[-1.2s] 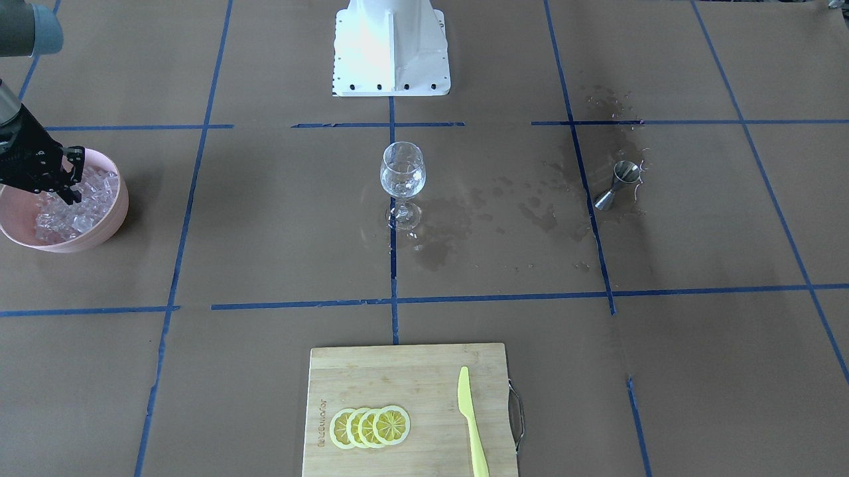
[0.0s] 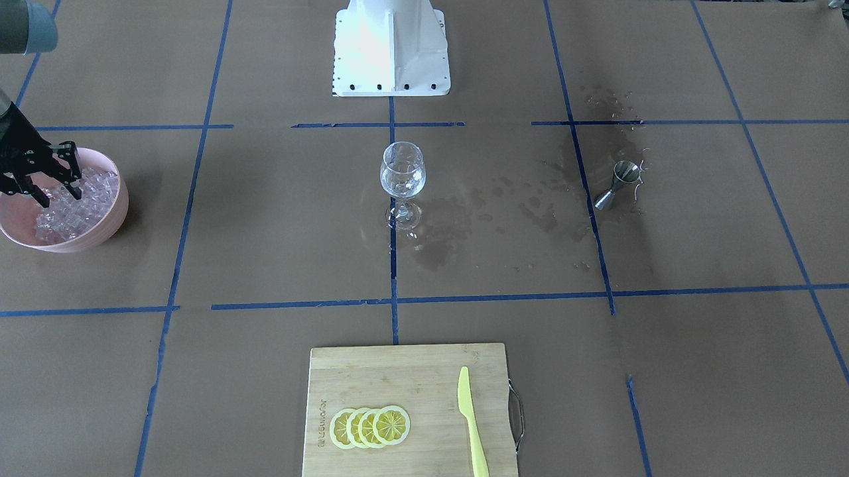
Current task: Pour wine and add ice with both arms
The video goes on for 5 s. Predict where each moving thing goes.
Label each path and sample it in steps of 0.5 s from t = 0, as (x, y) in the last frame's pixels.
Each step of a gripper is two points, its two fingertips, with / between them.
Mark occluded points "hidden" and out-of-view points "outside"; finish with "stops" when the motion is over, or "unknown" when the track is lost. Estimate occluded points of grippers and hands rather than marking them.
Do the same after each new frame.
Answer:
clear ice cube: (61, 195) (61, 195) (61, 195) (61, 195) (61, 195) (61, 191) (60, 185) (72, 179) (175, 166) (278, 154) (357, 137)
robot's right gripper: (79, 198)/(52, 205) (72, 191)/(45, 200) (73, 186)/(50, 198) (71, 186)/(50, 197) (70, 188)/(49, 198) (67, 191)/(57, 196) (68, 181)/(57, 186) (68, 177)/(56, 183) (120, 190)/(107, 195) (271, 159)/(258, 164) (375, 121)/(362, 125)

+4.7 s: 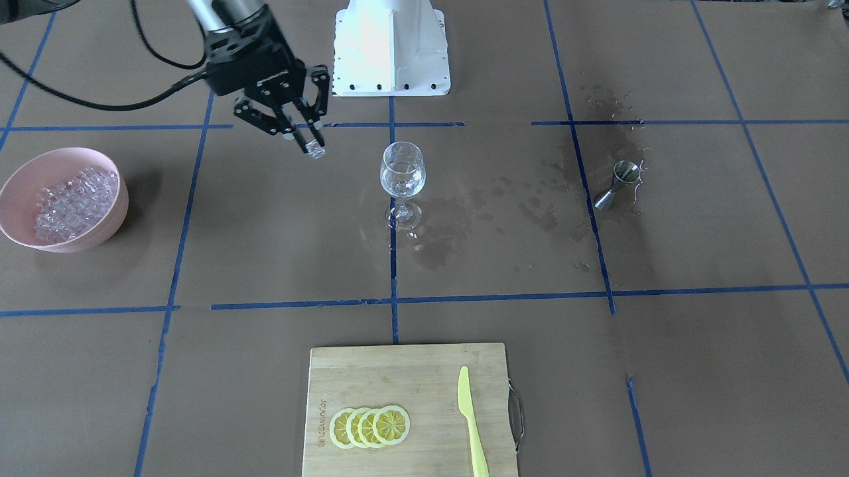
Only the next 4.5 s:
clear ice cube: (316, 150) (381, 130) (392, 145) (397, 163) (402, 179) stops
robot's right gripper: (324, 143)/(311, 148) (391, 121)/(378, 125) (405, 135)/(393, 138) (405, 144)/(394, 146) (411, 141)/(385, 146) (415, 135)/(361, 146) (328, 172)/(267, 187) (129, 210)/(56, 236) outside outside

